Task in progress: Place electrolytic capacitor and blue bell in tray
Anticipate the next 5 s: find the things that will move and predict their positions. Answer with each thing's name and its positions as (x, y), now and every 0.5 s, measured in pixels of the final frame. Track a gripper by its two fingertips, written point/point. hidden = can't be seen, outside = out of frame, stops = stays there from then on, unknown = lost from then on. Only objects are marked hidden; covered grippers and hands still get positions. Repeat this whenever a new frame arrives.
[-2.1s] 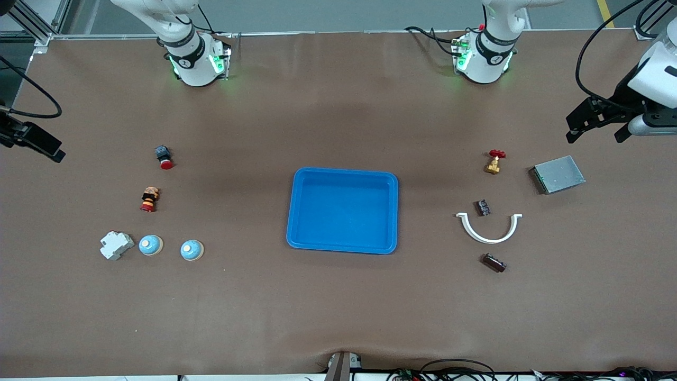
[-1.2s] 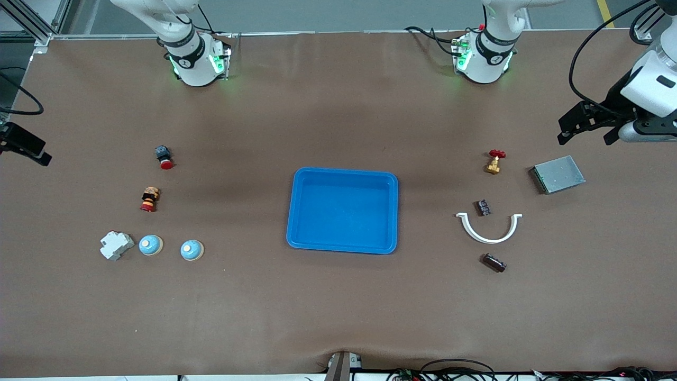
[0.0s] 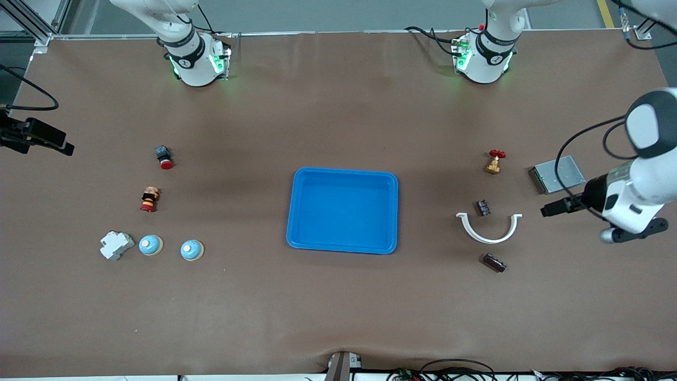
black electrolytic capacitor: (482, 207) (482, 207) (482, 207) (482, 207) (482, 207) (482, 207) (482, 207) (482, 207) (488, 208) (496, 209) (481, 212)
robot's left gripper: (544, 212)/(575, 204) (502, 223)/(530, 211) (483, 219)/(511, 209) (478, 212)/(504, 203) (473, 211)/(499, 202) (472, 213)/(497, 205) (472, 214)/(497, 205) (471, 214)/(493, 205) (475, 213)/(484, 209) (490, 213)/(500, 208) (479, 217)/(488, 210)
robot's right gripper: (31, 150)/(72, 151) (27, 150)/(70, 153) (45, 169)/(86, 172) (88, 197)/(121, 200) (109, 221)/(139, 224) (122, 234)/(149, 238) (127, 242)/(154, 245) (131, 245)/(157, 249) (133, 245)/(159, 248) (136, 245)/(161, 247) (146, 245)/(164, 246)

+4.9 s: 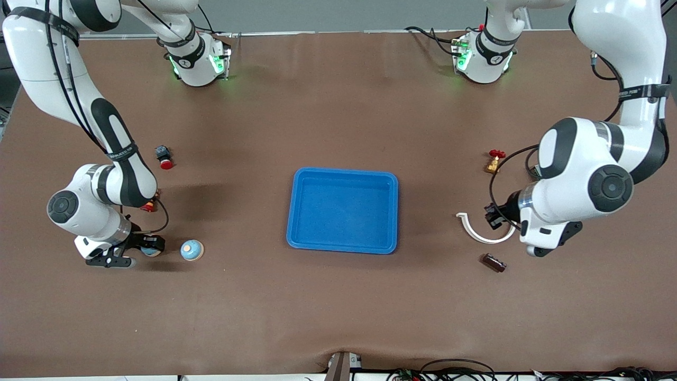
blue bell: (151, 246) (180, 231) (237, 215) (279, 205) (303, 200) (315, 198) (320, 200) (323, 201) hidden hidden (323, 201)
black electrolytic capacitor: (493, 213) (435, 208) (400, 208) (378, 207) hidden hidden hidden hidden (379, 195) stops
robot's left gripper: (487, 218)/(497, 211) (430, 209)/(439, 201) (396, 209)/(403, 201) (379, 205)/(386, 197) (375, 201)/(381, 193) (374, 200)/(381, 193) (370, 204)/(381, 191) (376, 202)/(398, 183) (436, 210)/(464, 191) (499, 234)/(524, 212) (517, 259)/(536, 235)
robot's right gripper: (142, 246)/(161, 247) (168, 231)/(187, 235) (228, 215)/(246, 222) (269, 200)/(286, 209) (295, 195)/(311, 206) (305, 192)/(320, 202) (312, 196)/(327, 206) (312, 196)/(329, 209) (308, 199)/(328, 216) (288, 209)/(313, 225) (236, 230)/(264, 241)

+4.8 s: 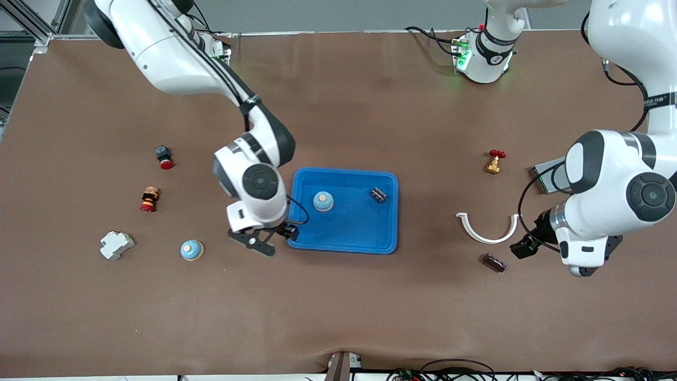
blue bell: (191, 250) (191, 250) (191, 250) (191, 250) (191, 250) (191, 250) (191, 250) (193, 250) (214, 243) (251, 232) (284, 221)
robot's left gripper: (513, 248)/(535, 225) (509, 269)/(525, 245) (499, 272)/(513, 248) (493, 276)/(507, 253) (489, 280)/(503, 257) (489, 282)/(501, 259) (486, 282)/(498, 259) (485, 280)/(497, 258) (488, 274)/(493, 265) (497, 274)/(501, 266) (500, 259)/(506, 250)
robot's right gripper: (261, 222)/(288, 235) (218, 234)/(247, 243) (193, 243)/(222, 248) (174, 249)/(203, 251) (173, 249)/(201, 250) (174, 248)/(202, 249) (180, 249)/(199, 250) (181, 249)/(199, 250) (203, 241)/(221, 243) (243, 229)/(261, 235) (273, 215)/(291, 223)

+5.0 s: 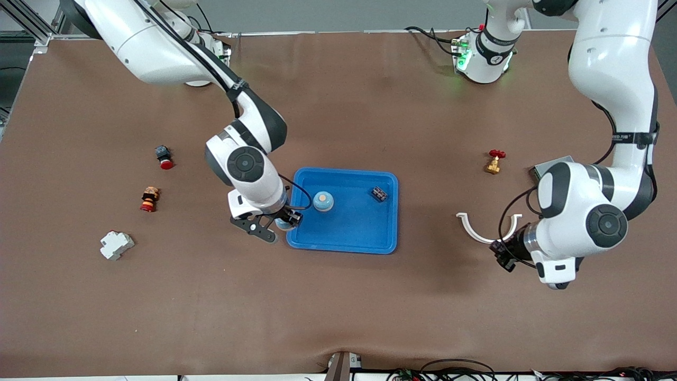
blue bell: (286, 220) (303, 217) (311, 221) (316, 223) stops
black electrolytic capacitor: (499, 250) (437, 231) (383, 225) (377, 229) stops
robot's left gripper: (498, 257)/(504, 248) (434, 237)/(439, 227) (381, 230)/(386, 221) (373, 232)/(378, 224) (370, 230)/(375, 222) (372, 232)/(377, 223) (371, 232)/(377, 223) (364, 238)/(378, 215) (385, 235)/(403, 211) (429, 218)/(455, 197) (492, 195)/(524, 181)
robot's right gripper: (275, 214)/(292, 222) (292, 211)/(308, 220) (299, 216)/(315, 226) (306, 218)/(321, 227) (309, 218)/(324, 228) (311, 218)/(325, 229) (310, 216)/(328, 229) (306, 217)/(328, 232) (280, 224)/(307, 236) (231, 245)/(262, 252) (168, 257)/(203, 258)

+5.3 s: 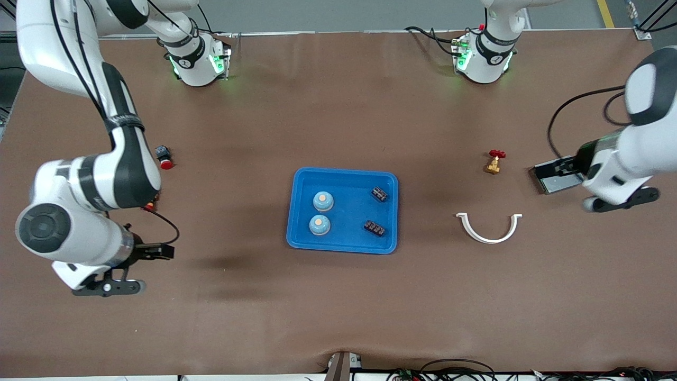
robot's left gripper: (538, 173)/(574, 166) (574, 175)/(610, 171) (573, 184)/(611, 181) (583, 193)/(621, 190) (574, 190)/(613, 187) (570, 191)/(609, 189) (545, 191)/(585, 190) (548, 195)/(588, 193) (540, 193)/(580, 192) (527, 189)/(567, 189) (533, 174)/(574, 175)
robot's right gripper: (130, 256)/(167, 255) (81, 230)/(120, 230) (51, 204)/(93, 206) (25, 173)/(69, 177) (23, 167)/(67, 171) (23, 164)/(66, 169) (30, 156)/(70, 161) (31, 154)/(71, 158) (34, 155)/(74, 159) (36, 152)/(76, 156) (40, 153)/(82, 156)

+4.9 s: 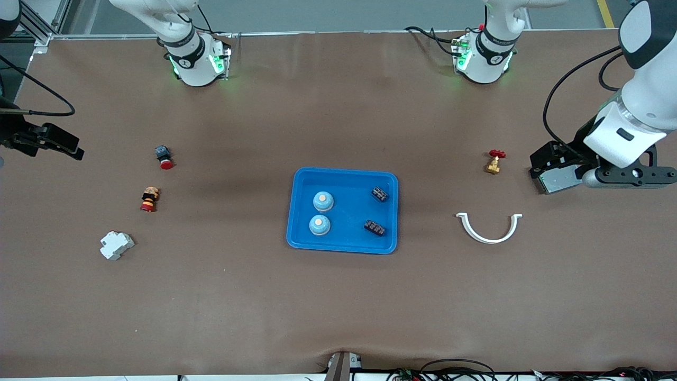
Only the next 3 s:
robot's left gripper: (533, 176)/(574, 176) (534, 175)/(574, 175) (534, 176)/(574, 175) (540, 170)/(581, 170) (576, 143)/(620, 142) (569, 144)/(611, 144) (559, 154)/(600, 154)

